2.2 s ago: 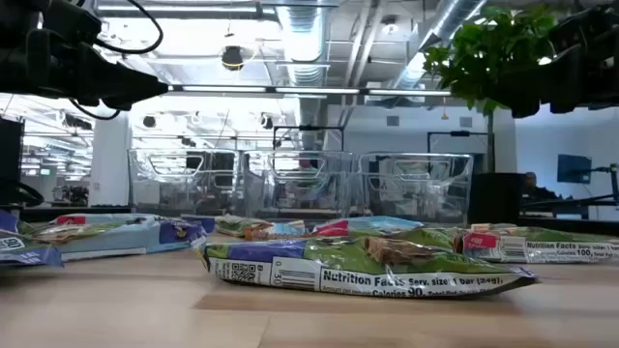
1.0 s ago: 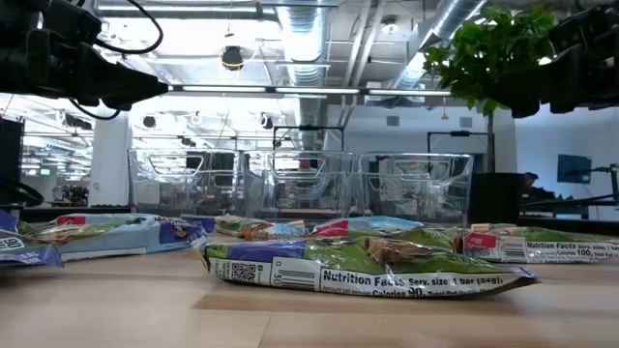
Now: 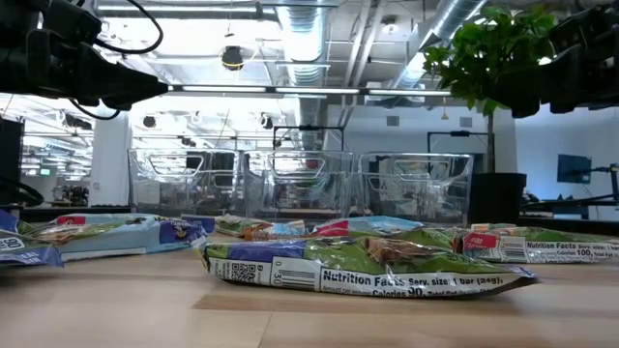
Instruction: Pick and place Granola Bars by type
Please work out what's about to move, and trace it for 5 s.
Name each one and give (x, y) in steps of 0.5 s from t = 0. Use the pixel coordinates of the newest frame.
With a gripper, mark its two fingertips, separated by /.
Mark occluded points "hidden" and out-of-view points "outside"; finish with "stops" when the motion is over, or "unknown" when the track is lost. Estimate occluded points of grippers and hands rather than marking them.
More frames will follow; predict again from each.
robot's left gripper: (168, 90)/(158, 85) (168, 89)/(159, 84) (165, 87)/(152, 70) (170, 83)/(163, 68) (165, 66)/(152, 51) (138, 46)/(107, 29) (144, 74)/(116, 59) (148, 58)/(120, 41) (151, 63)/(125, 45) (154, 66)/(130, 49) (158, 69)/(137, 53)
robot's right gripper: (495, 83)/(481, 91) (495, 78)/(481, 92) (488, 81)/(478, 98) (505, 23)/(487, 43) (471, 27)/(454, 41) (489, 107)/(475, 111) outside outside outside outside outside

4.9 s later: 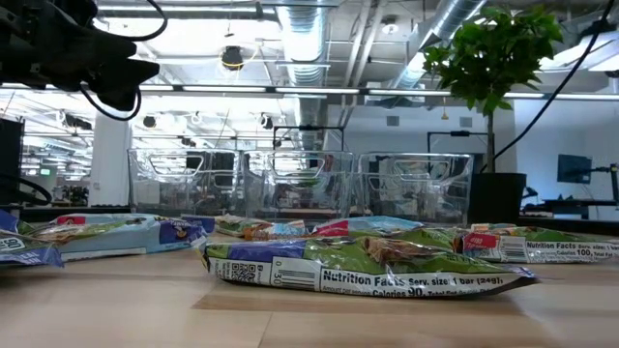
light blue granola bar with orange ends: hidden (592, 161) (438, 108) (399, 134) (405, 141) (404, 141) (402, 141) (399, 165) (393, 213) stops
robot's left gripper: (158, 69)/(137, 53) (158, 72)/(137, 56) (161, 75)/(142, 61) (160, 80)/(142, 65) (162, 83)/(145, 66) (162, 83)/(145, 66) (162, 83)/(145, 66) (161, 88)/(144, 72) (161, 89)/(144, 74) (163, 51)/(144, 38) (159, 62)/(137, 48)
robot's right gripper: outside (617, 182)/(599, 176) (435, 120)/(441, 117) (396, 142)/(404, 141) (402, 149)/(410, 148) (401, 149)/(409, 148) (402, 150)/(410, 149) (399, 150)/(408, 149) (393, 151)/(410, 148) (367, 125)/(375, 121) (377, 103)/(375, 97)

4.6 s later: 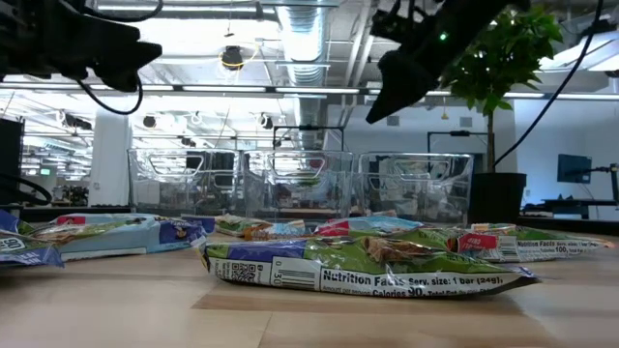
light blue granola bar with purple ends: (112, 238) (112, 238) (112, 238) (112, 238) (112, 238) (112, 238) (109, 237) (104, 235) (112, 222) (182, 142) (215, 81)
robot's left gripper: (161, 48)/(141, 34) (166, 81)/(148, 70) (176, 119)/(156, 108) (187, 193)/(163, 182) (181, 195)/(171, 190) (176, 196)/(174, 191) (140, 238)/(132, 240) (128, 251)/(110, 259) (146, 247)/(133, 253) (208, 147)/(201, 153) (226, 82)/(223, 91)
robot's right gripper: (368, 121)/(374, 117) (383, 96)/(379, 90) (443, 48)/(425, 48) (508, 59)/(488, 59) outside/(575, 13) outside outside (604, 24)/(564, 34) (590, 35)/(554, 42) stops

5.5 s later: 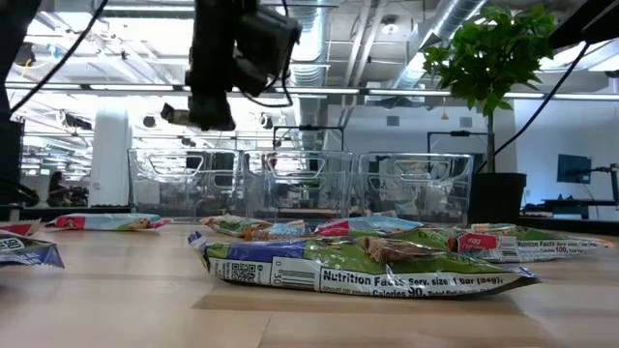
green granola bar with orange ends: (538, 245) (538, 245) (538, 245) (538, 245) (538, 245) (538, 245) (501, 196) (456, 135) (410, 73) (392, 154) (392, 158)
light blue granola bar with purple ends: (197, 117) (201, 176) (204, 210) stops
robot's left gripper: (203, 120)/(202, 128) (210, 148)/(213, 156) (214, 140)/(217, 153) (215, 96)/(213, 107) (190, 64)/(188, 75) (184, 44)/(180, 51) (173, 78)/(169, 92) (174, 89)/(172, 104) (175, 92)/(174, 106) (170, 98)/(168, 112) (154, 113)/(149, 127)
robot's right gripper: (588, 36)/(553, 43) (588, 33)/(553, 40) (544, 46)/(519, 52) (501, 148)/(480, 148) (528, 171)/(493, 172) (529, 238)/(491, 228) (532, 265)/(514, 260) (512, 128)/(502, 130) (391, 79)/(394, 80) (385, 159)/(389, 159) (383, 162)/(388, 162)

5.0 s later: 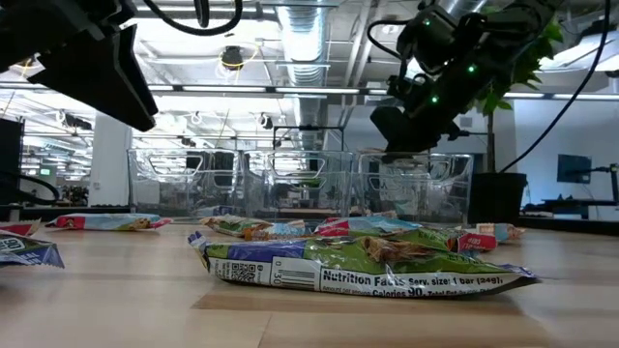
green granola bar with orange ends: (392, 158) (399, 209) stops
light blue granola bar with red ends: (10, 230) (10, 230) (10, 230) (6, 228) (4, 228) (2, 227) (3, 228) (10, 231) (104, 231) (162, 229) (183, 210)
robot's left gripper: (154, 113)/(149, 127) (96, 123)/(84, 140) (46, 152)/(16, 166) outside outside outside outside (7, 250)/outside (163, 228)/(151, 236) (175, 236)/(163, 241) (192, 223)/(184, 227)
robot's right gripper: (383, 162)/(388, 162) (373, 151)/(387, 148) (370, 99)/(376, 94) (384, 74)/(383, 68) (386, 82)/(386, 77) (392, 98)/(391, 93) (398, 93)/(395, 88) (400, 94)/(397, 89) (400, 93)/(397, 89) (402, 97)/(399, 92) (403, 98)/(400, 93)

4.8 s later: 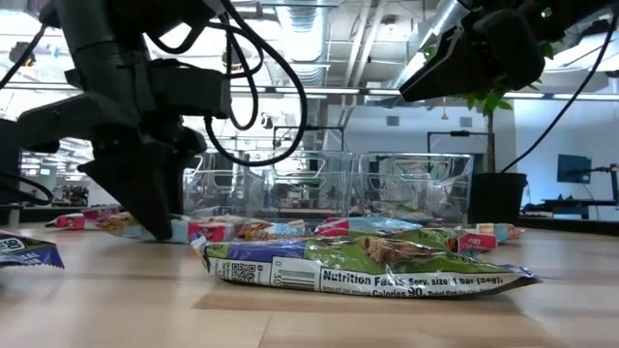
light blue granola bar with red ends: (162, 228) (215, 183) (291, 99) (304, 128) (297, 140) (317, 216) stops
robot's left gripper: (180, 232)/(170, 238) (230, 187)/(224, 189) (295, 98)/(299, 101) (305, 128)/(311, 129) (299, 138)/(305, 139) (298, 132)/(306, 134) (227, 117)/(225, 117) (179, 86)/(176, 88) (184, 78)/(184, 79) (186, 75)/(187, 77) (187, 74)/(188, 76)
robot's right gripper: (403, 98)/(400, 93) (403, 98)/(400, 93) (402, 98)/(400, 94) (402, 98)/(400, 94) (402, 98)/(400, 95) (411, 94)/(402, 99) (414, 150)/(401, 153) (491, 196)/(461, 188) (501, 213)/(467, 202) (499, 219)/(463, 208) (503, 258)/(472, 244)

